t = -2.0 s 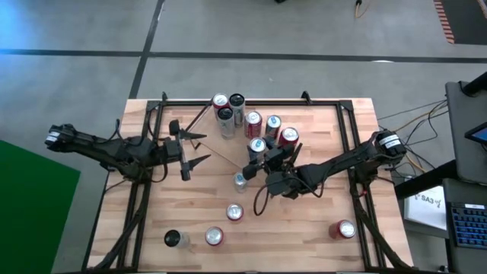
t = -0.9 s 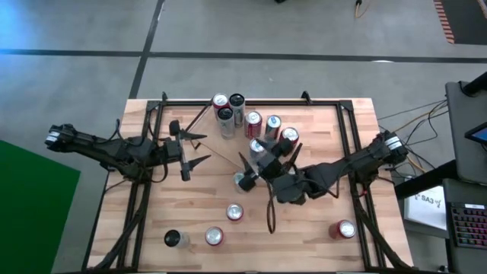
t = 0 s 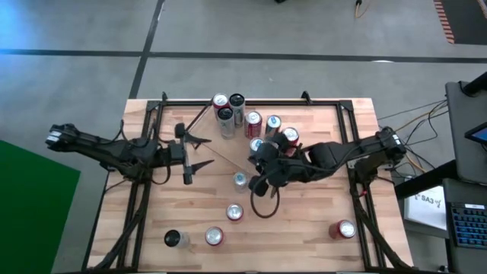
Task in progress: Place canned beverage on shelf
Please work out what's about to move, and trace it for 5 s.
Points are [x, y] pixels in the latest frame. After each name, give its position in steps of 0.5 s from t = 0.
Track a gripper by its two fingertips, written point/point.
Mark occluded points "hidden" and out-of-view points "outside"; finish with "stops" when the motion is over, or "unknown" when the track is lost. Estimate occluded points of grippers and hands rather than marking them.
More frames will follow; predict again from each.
robot's left gripper: [211, 142]/[214, 159] [227, 150]/[229, 164] [248, 166]/[248, 169] [252, 171]/[252, 171] [251, 157]/[251, 157] [250, 147]/[250, 147] [248, 150]/[248, 150] [253, 161]/[253, 161] [254, 152]/[254, 152] stops
robot's right gripper: [249, 158]/[249, 158] [266, 150]/[266, 150] [280, 148]/[280, 148] [282, 149]/[282, 148] [281, 150]/[281, 150] [281, 148]/[281, 147] stops

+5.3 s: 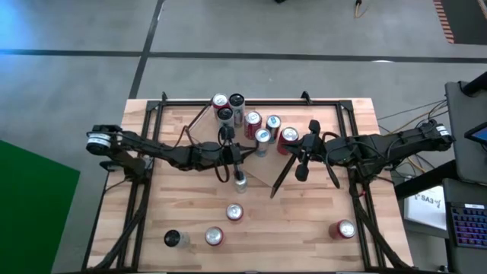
robot's left gripper: [256, 149]/[256, 149] [258, 158]/[258, 158] [258, 150]/[258, 150] [259, 149]/[259, 149] [257, 149]/[257, 149] [251, 164]/[251, 164] [219, 157]/[219, 157] [197, 142]/[197, 142] [198, 143]/[198, 143] [207, 155]/[207, 155] [218, 169]/[218, 169]
robot's right gripper: [281, 145]/[281, 145] [281, 145]/[281, 145] [281, 145]/[281, 145] [281, 145]/[281, 145] [281, 146]/[281, 145] [281, 146]/[281, 146] [281, 154]/[281, 154] [272, 179]/[272, 179] [307, 191]/[307, 190] [304, 203]/[304, 203] [289, 204]/[289, 204]

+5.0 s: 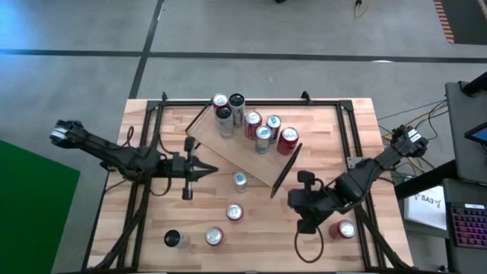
red soda can: [215, 236] [215, 236] [215, 236] [215, 236] [215, 236] [215, 236] [214, 234] [213, 221] [211, 192] [205, 159] [200, 131]
robot's left gripper: [218, 169]/[218, 169] [216, 179]/[216, 179] [212, 206]/[212, 207] [212, 222]/[212, 239] [213, 223]/[215, 244] [216, 226]/[217, 246] [215, 225]/[216, 242] [211, 213]/[209, 231] [214, 180]/[210, 198] [203, 138]/[200, 155] [203, 120]/[200, 136]
robot's right gripper: [289, 204]/[289, 204] [288, 202]/[288, 202] [289, 205]/[289, 204] [294, 212]/[294, 212] [296, 219]/[296, 219] [296, 219]/[296, 219] [295, 218]/[295, 218] [295, 218]/[295, 218] [295, 219]/[295, 219] [294, 219]/[294, 219] [287, 216]/[287, 215]

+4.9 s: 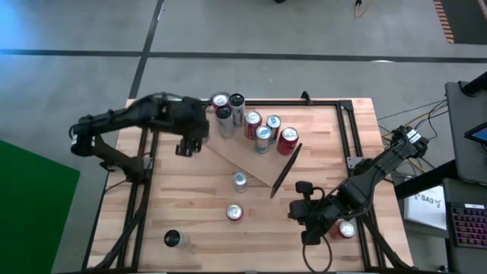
red soda can: [200, 132] [202, 125] stops
robot's left gripper: [202, 122]/[199, 138] [203, 113]/[200, 128] [206, 113]/[202, 128] [208, 113]/[204, 129] [208, 114]/[204, 130] [208, 114]/[204, 130] [207, 113]/[203, 131] [203, 108]/[199, 127] [200, 101]/[203, 120] [196, 119]/[198, 134] [193, 127]/[194, 128]
robot's right gripper: [289, 217]/[289, 217] [284, 210]/[284, 210] [282, 208]/[282, 208] [282, 208]/[282, 208] [282, 208]/[282, 208] [282, 209]/[282, 208] [281, 209]/[281, 209] [280, 209]/[280, 209] [280, 209]/[280, 208] [278, 205]/[278, 204] [278, 205]/[278, 204]

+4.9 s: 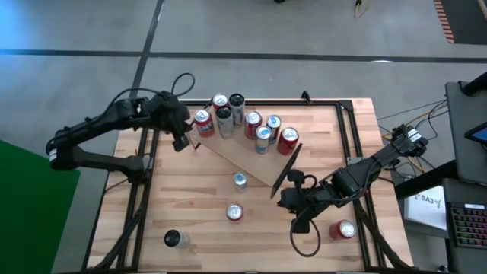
robot's left gripper: [191, 128]/[191, 129] [194, 124]/[194, 124] [195, 118]/[195, 118] [197, 112]/[197, 112] [195, 127]/[195, 127] [199, 122]/[199, 122] [196, 114]/[196, 114] [202, 129]/[202, 129] [201, 119]/[201, 119] [194, 113]/[194, 113] [200, 114]/[200, 114]
robot's right gripper: [278, 205]/[278, 204] [278, 205]/[278, 204] [278, 205]/[278, 205] [278, 205]/[278, 205] [278, 205]/[278, 205] [277, 205]/[277, 205] [276, 205]/[276, 205] [275, 204]/[275, 204] [275, 204]/[275, 203] [275, 204]/[275, 203] [270, 198]/[270, 197]

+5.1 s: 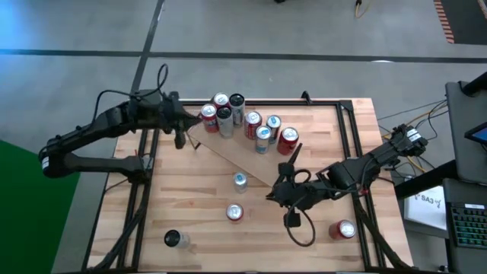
robot's left gripper: [202, 119]/[202, 119] [209, 142]/[209, 142] [213, 152]/[213, 152] [216, 148]/[216, 148] [216, 149]/[216, 149] [216, 166]/[216, 166] [218, 184]/[218, 184] [219, 187]/[219, 187] stops
robot's right gripper: [267, 198]/[267, 197] [260, 192]/[260, 192] [256, 186]/[256, 186] [256, 194]/[256, 194] [291, 228]/[291, 228] [339, 237]/[339, 236] [343, 240]/[343, 240] [338, 241]/[345, 237] [340, 233]/[359, 225] [339, 234]/[358, 225] [333, 236]/[350, 228]

